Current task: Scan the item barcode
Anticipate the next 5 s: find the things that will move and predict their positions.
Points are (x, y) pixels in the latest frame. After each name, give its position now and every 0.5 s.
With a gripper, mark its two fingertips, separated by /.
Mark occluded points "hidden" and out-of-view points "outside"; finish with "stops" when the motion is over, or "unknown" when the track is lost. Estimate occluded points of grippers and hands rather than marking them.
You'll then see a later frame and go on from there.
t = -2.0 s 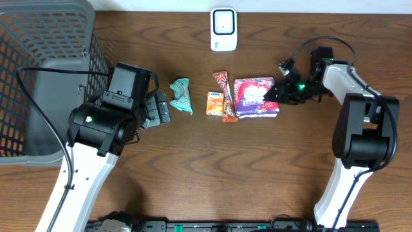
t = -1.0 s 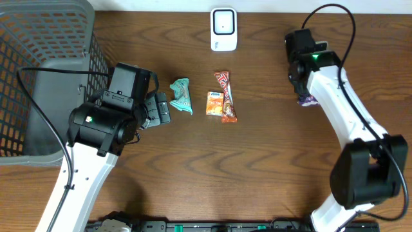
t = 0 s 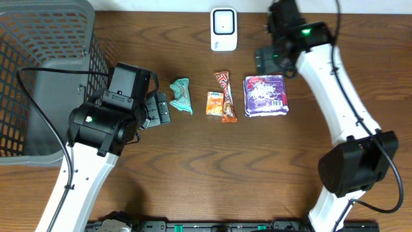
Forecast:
purple and red packet: (265, 95) (265, 95) (277, 92) (287, 87) (271, 88) (259, 90) (259, 89) (254, 63) (235, 20) (254, 21) (322, 34)
robot's right gripper: (263, 67)/(294, 63) (279, 80)/(297, 82) (276, 92)/(276, 92) (324, 67)/(324, 67) (261, 80)/(278, 76) (269, 59)/(295, 57) (266, 84)/(282, 87) (261, 73)/(261, 73) (242, 18)/(242, 18) (251, 21)/(251, 21) (349, 53)/(349, 53)

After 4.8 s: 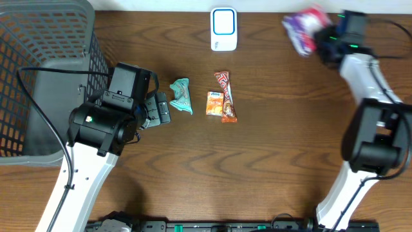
purple and red packet: (306, 30) (346, 39) (363, 49) (367, 55) stops
red-brown candy bar: (226, 97) (226, 97) (226, 97) (226, 97) (226, 97) (226, 97) (224, 82) (224, 40) (236, 22) (281, 41) (343, 72)
robot's right gripper: (321, 41)/(322, 41) (366, 45)/(366, 45) (370, 32)/(374, 49) (283, 40)/(290, 51) (226, 80)/(243, 81) (224, 88)/(234, 87) (229, 87)/(229, 87) (226, 16)/(226, 16) (228, 13)/(228, 13) (311, 24)/(311, 24) (342, 60)/(352, 59)

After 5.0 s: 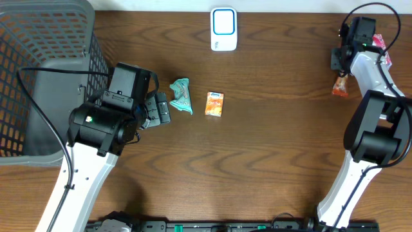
small orange packet: (214, 104) (214, 104) (214, 104) (215, 104) (213, 101) (220, 92) (236, 72) (235, 46) (235, 21) hidden (382, 66)
robot's right gripper: (342, 60)/(352, 59) (327, 48)/(352, 50) (237, 61)/(255, 59) (212, 104)/(227, 106) (218, 104)/(218, 104) (226, 88)/(226, 88) (244, 85)/(244, 85) (235, 13)/(235, 13) (236, 19)/(236, 19) (277, 27)/(277, 27) (384, 57)/(384, 57)

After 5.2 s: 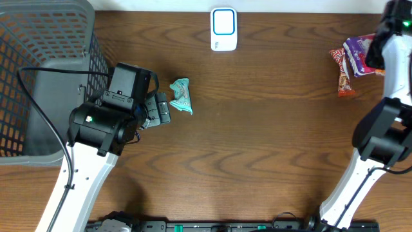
small orange packet: (382, 66) (377, 83) stops
teal pouch: (182, 96) (182, 96) (182, 96) (182, 96) (182, 96) (184, 96) (194, 94) (221, 71) (224, 15) (225, 16) (302, 49)
robot's right gripper: (393, 65)/(393, 65) (374, 68)/(384, 78) (341, 44)/(356, 55) (248, 45)/(264, 47) (182, 85)/(197, 83) (183, 98)/(189, 97) (198, 94)/(198, 94) (223, 73)/(223, 73) (227, 20)/(227, 20) (231, 23)/(232, 23) (331, 32)/(331, 32)

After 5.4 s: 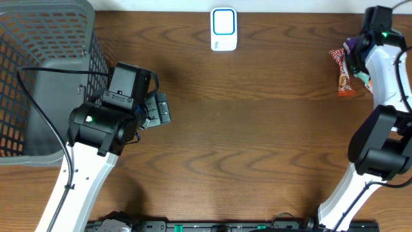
teal pouch: (364, 75) (364, 92) stops
robot's right gripper: (371, 65)/(372, 65) (369, 70)/(384, 80) (392, 67)/(411, 83) (316, 137)/(353, 155) (314, 170)/(351, 188) (313, 171)/(351, 188) (312, 170)/(352, 181) (319, 175)/(360, 182) (321, 176)/(364, 176) (302, 146)/(341, 143) (294, 138)/(331, 134)

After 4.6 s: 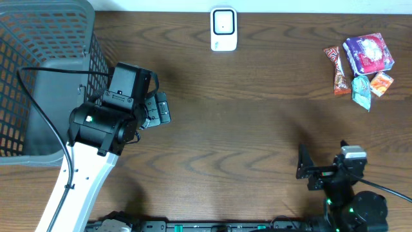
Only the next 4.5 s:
robot's left gripper: (124, 112)/(161, 106) (124, 112)/(161, 106) (124, 112)/(161, 106) (124, 112)/(161, 106) (124, 112)/(161, 106) (124, 112)/(161, 106) (124, 112)/(161, 106) (123, 111)/(160, 106) (131, 104)/(167, 107) (125, 144)/(158, 150)
robot's right gripper: (300, 144)/(339, 141) (293, 137)/(330, 132) (291, 131)/(327, 126) (294, 132)/(330, 130) stops

